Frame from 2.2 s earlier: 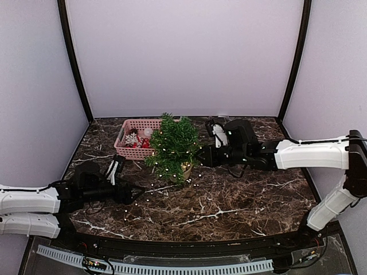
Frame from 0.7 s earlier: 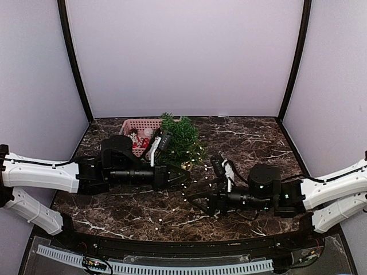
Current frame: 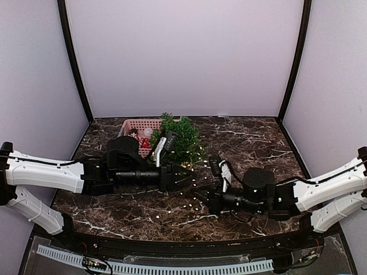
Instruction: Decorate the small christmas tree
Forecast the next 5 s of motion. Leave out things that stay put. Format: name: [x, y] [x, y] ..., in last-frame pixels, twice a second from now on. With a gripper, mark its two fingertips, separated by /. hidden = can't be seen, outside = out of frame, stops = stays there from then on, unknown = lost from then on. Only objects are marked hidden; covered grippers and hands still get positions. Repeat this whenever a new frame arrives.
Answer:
string of fairy lights: [183, 174] [199, 159] [197, 145] [194, 139] [190, 133] [187, 128] [187, 126] [187, 127] [185, 128] [181, 132] [177, 133]
robot's left gripper: [192, 173]/[196, 176] [152, 166]/[166, 166] [155, 176]/[163, 175] [145, 164]/[155, 164] [144, 103]/[157, 101] [169, 95]/[181, 95] [176, 95]/[178, 95] [181, 98]/[181, 98] [181, 97]/[182, 97] [172, 96]/[173, 96] [155, 99]/[155, 99]
robot's right gripper: [191, 190]/[191, 190] [230, 151]/[230, 151] [237, 119]/[238, 119] [230, 111]/[231, 111] [213, 89]/[213, 89] [202, 77]/[202, 77] [201, 76]/[201, 76] [204, 76]/[204, 76] [198, 83]/[198, 83] [188, 92]/[188, 92] [179, 100]/[179, 100]

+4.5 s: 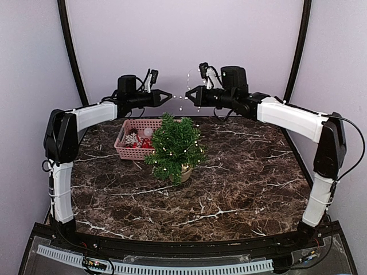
string of fairy lights: [181, 132] [177, 133] [172, 135] [167, 136] [164, 136] [167, 132] [163, 131] [161, 140] [159, 151] [162, 147] [159, 153]
robot's left gripper: [170, 97]/[170, 97] [152, 98]/[152, 98] [138, 106]/[138, 106] [124, 110]/[124, 110] [119, 116]/[120, 116] [122, 116]/[123, 116] [118, 112]/[119, 112] [115, 130]/[116, 130] [106, 140]/[115, 137] [104, 136]/[113, 133] [109, 130]/[117, 129]
robot's right gripper: [186, 95]/[186, 95] [178, 99]/[178, 99] [162, 108]/[162, 108] [148, 107]/[148, 107] [141, 110]/[141, 110] [153, 101]/[153, 101] [137, 100]/[137, 100] [127, 119]/[127, 119] [131, 152]/[131, 152] [136, 141]/[136, 141] [158, 166]/[158, 166]

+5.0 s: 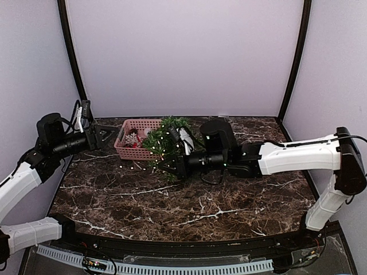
string of fairy lights: [158, 153] [161, 150] [164, 149] [168, 149] [173, 152] [173, 152] [172, 152] [172, 150] [175, 151] stops
robot's left gripper: [111, 131]/[118, 130] [129, 141]/[137, 140] [143, 148]/[150, 147] [150, 149]/[151, 149] [129, 144]/[140, 145] [149, 175]/[156, 181] [159, 175]/[159, 176] [154, 166]/[154, 166] [171, 176]/[172, 176] [182, 180]/[182, 180] [183, 182]/[184, 182]
robot's right gripper: [158, 167]/[159, 167] [159, 161]/[159, 161] [163, 160]/[163, 160] [173, 156]/[175, 156] [192, 165]/[203, 164] [191, 165]/[203, 164] [190, 166]/[203, 165] [206, 192]/[218, 187] [200, 180]/[209, 180] [180, 169]/[188, 172] [177, 165]/[182, 166]

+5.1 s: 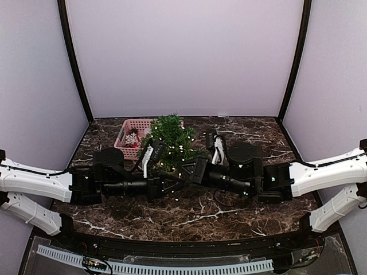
string of fairy lights: [176, 151] [179, 149] [185, 147] [186, 145] [189, 144] [193, 145] [196, 145] [200, 143] [204, 142] [207, 141] [207, 139]
robot's left gripper: [183, 182]/[184, 183] [173, 177]/[181, 182] [148, 162]/[163, 163] [158, 159]/[167, 158] [156, 153]/[157, 153] [146, 149]/[147, 149] [144, 148]/[144, 148] [142, 148]/[143, 148] stops
robot's right gripper: [178, 165]/[182, 166] [185, 167]/[185, 167] [231, 153]/[231, 154] [230, 152]/[230, 152] [239, 150]/[239, 150] [259, 145]/[259, 145] [274, 142]/[274, 142] [288, 135]/[288, 135] [297, 127]/[298, 127] [308, 121]/[309, 121] [311, 117]/[311, 117]

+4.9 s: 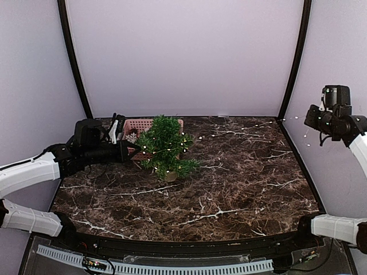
string of fairy lights: [208, 139] [204, 140] [190, 140] [176, 139] [172, 135] [170, 132] [169, 131] [166, 132] [164, 139] [165, 145] [171, 145]
robot's left gripper: [139, 149]/[140, 149] [137, 150]/[143, 150] [126, 129]/[135, 128] [134, 112]/[144, 110] [150, 105]/[160, 104] [154, 105]/[160, 106] [153, 107]/[155, 107] [147, 111]/[147, 111] [142, 116]/[145, 117] [130, 124]/[138, 126] [126, 132]/[135, 133]
robot's right gripper: [311, 117]/[312, 117] [293, 125]/[294, 125] [266, 121]/[266, 121] [221, 112]/[222, 112] [191, 99]/[192, 99] [184, 95]/[184, 95] [178, 88]/[178, 88] [172, 93]/[172, 93] [165, 113]/[165, 113] [169, 134]/[169, 134] [188, 131]/[188, 131]

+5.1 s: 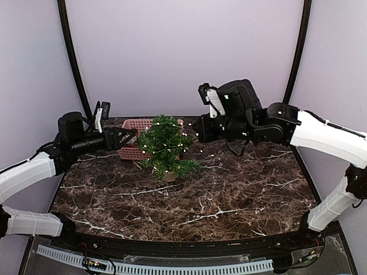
robot's left gripper: [126, 132]/[135, 133] [142, 129]/[149, 129] [149, 129]/[155, 129] [149, 127]/[155, 127] [141, 138]/[148, 138] [134, 146]/[142, 146] [130, 152]/[139, 152] [130, 158]/[138, 157] [131, 159]/[139, 158] [131, 159]/[140, 158] [133, 148]/[142, 146]
robot's right gripper: [194, 126]/[194, 126] [204, 131]/[204, 131] [199, 149]/[200, 149] [193, 159]/[193, 159] [189, 158]/[189, 158] [188, 164]/[194, 164] [206, 169]/[220, 172] [201, 167]/[211, 171] [196, 167]/[201, 170] [197, 172]/[197, 172] [196, 184]/[196, 184]

